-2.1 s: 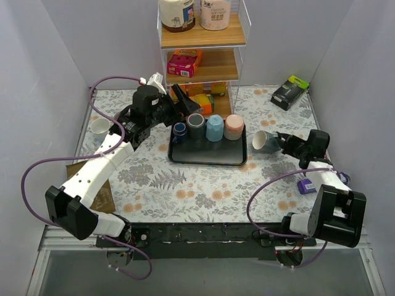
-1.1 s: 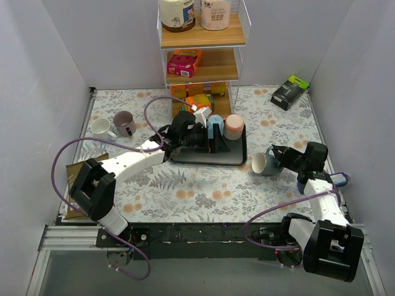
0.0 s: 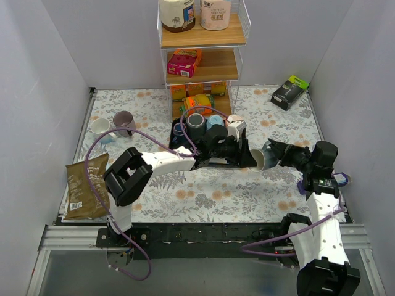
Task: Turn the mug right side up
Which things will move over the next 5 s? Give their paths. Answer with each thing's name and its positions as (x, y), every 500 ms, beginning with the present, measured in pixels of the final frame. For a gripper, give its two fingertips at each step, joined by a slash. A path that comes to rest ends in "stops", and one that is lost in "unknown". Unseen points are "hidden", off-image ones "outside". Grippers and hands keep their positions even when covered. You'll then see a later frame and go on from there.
grey-blue mug with cream interior: (264, 158) (252, 163) (238, 170) (226, 174) (221, 175) (221, 173) (220, 172) (222, 172) (250, 148) (263, 137) (267, 124)
robot's left gripper: (249, 161)/(256, 164) (250, 160)/(251, 161) (227, 169)/(229, 169) (214, 170)/(215, 171) (211, 168)/(215, 171) (211, 161)/(219, 165) (188, 143)/(199, 145) (181, 142)/(193, 143) (175, 141)/(190, 141) (173, 138)/(195, 138) (170, 136)/(192, 135)
robot's right gripper: (268, 140)/(268, 140) (266, 144)/(266, 144) (262, 153)/(263, 170) (245, 146)/(258, 145) (231, 160)/(243, 155) (226, 159)/(236, 155) (223, 165)/(227, 162) (226, 162)/(226, 162) (266, 135)/(266, 135) (275, 135)/(275, 135) (279, 124)/(279, 124)

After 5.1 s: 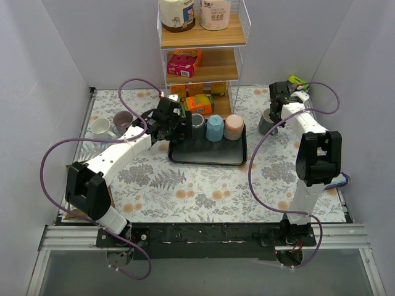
small navy mug: hidden hidden (180, 132) (180, 132) (180, 132) (182, 129) (192, 110) (202, 97) (208, 96) (209, 96) (213, 99)
robot's left gripper: (169, 136)/(191, 135) (169, 138)/(190, 140) (165, 134)/(183, 138) (173, 130)/(189, 133) (175, 132)/(187, 135) (174, 133)/(187, 135) (184, 117)/(196, 113) (200, 99)/(203, 92) (209, 100)/(210, 94) (208, 100)/(209, 93) (208, 103)/(210, 96)
robot's right gripper: (279, 123)/(279, 123) (274, 117)/(283, 125) (276, 106)/(288, 116) (275, 109)/(287, 119) (275, 115)/(287, 124) (272, 123)/(284, 133) (237, 132)/(249, 135) (206, 125)/(214, 123) (200, 110)/(205, 109) (204, 108)/(205, 107) (204, 111)/(206, 110)

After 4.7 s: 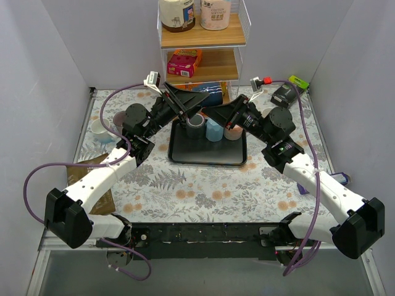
small navy mug: (209, 96) (217, 101) (280, 116) hidden hidden hidden hidden (291, 134) hidden hidden hidden
robot's left gripper: (208, 100)/(209, 93) (205, 109)/(212, 99) (187, 114)/(202, 102) (187, 124)/(203, 113) (183, 125)/(200, 115) (179, 124)/(196, 114) (178, 126)/(195, 116) (175, 125)/(193, 115) (172, 128)/(192, 122) (171, 122)/(189, 113) (174, 126)/(185, 112)
robot's right gripper: (204, 108)/(205, 108) (212, 113)/(214, 113) (275, 123)/(277, 125) (301, 138)/(303, 140) (293, 138)/(295, 139) (289, 143)/(291, 144) (287, 141)/(291, 143) (285, 135)/(297, 140) (281, 132)/(293, 139) (273, 134)/(285, 140) (273, 137)/(284, 143)

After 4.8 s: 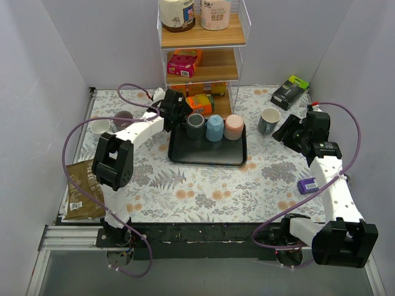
dark grey mug with wavy lines: (196, 126) (196, 127) (196, 131) (198, 140) (198, 140) (198, 140) (198, 140) (198, 139) (197, 138) (195, 131) (197, 114)
robot's left gripper: (173, 125)/(187, 112) (178, 126)/(187, 114) (177, 131)/(183, 123) (179, 138)/(193, 129) (179, 139)/(197, 144) (180, 142)/(192, 148) (182, 140)/(192, 146) (184, 140)/(192, 145) (188, 144)/(191, 146) (186, 146)/(188, 147) (192, 125)/(194, 126)
robot's right gripper: (274, 135)/(285, 141) (274, 138)/(284, 144) (274, 139)/(285, 145) (273, 142)/(284, 148) (272, 142)/(283, 148) (270, 143)/(281, 149) (271, 143)/(282, 148) (272, 142)/(283, 148) (273, 142)/(283, 148) (271, 142)/(281, 147) (248, 130)/(257, 135)

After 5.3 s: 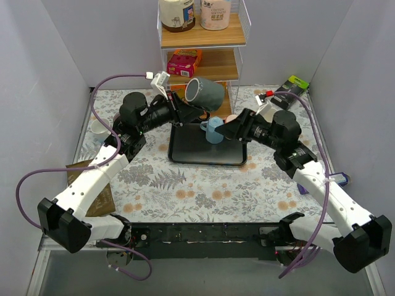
dark grey mug with wavy lines: (205, 95) (208, 84) (209, 80) (207, 78) (209, 88) (251, 117) (289, 144) (307, 155) (306, 149) stops
robot's left gripper: (201, 110)/(203, 110) (206, 101)/(207, 101) (208, 98)/(209, 98) (208, 98)/(208, 98) (206, 105)/(213, 106) (199, 122)/(213, 119) (196, 129)/(212, 125) (195, 131)/(211, 128) stops
robot's right gripper: (216, 128)/(224, 129) (207, 107)/(211, 104) (208, 100)/(210, 99) (207, 99)/(207, 99) (211, 106)/(212, 106) (244, 126)/(245, 126) (290, 154)/(292, 155) (311, 158)/(313, 159) (307, 155)/(309, 156) (307, 155)/(310, 156) (299, 149)/(310, 156)

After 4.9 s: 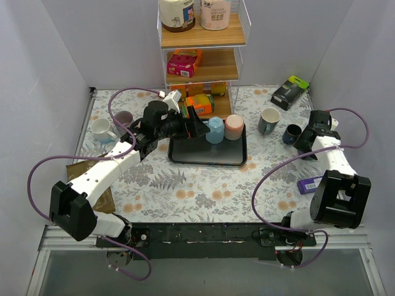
robot's left gripper: (192, 132)/(209, 129) (191, 130)/(210, 127) (188, 126)/(204, 116) (194, 127)/(202, 121) (190, 143)/(197, 139) (198, 135)/(211, 140) (200, 139)/(210, 148) (203, 131)/(211, 140) (205, 136)/(209, 141) (209, 141)/(210, 143) (207, 141)/(208, 143)
robot's right gripper: (300, 149)/(311, 156) (291, 145)/(303, 155) (287, 146)/(299, 156) (287, 146)/(298, 155) (287, 146)/(298, 155) (283, 149)/(295, 159) (280, 154)/(291, 163) (280, 157)/(291, 166) stops

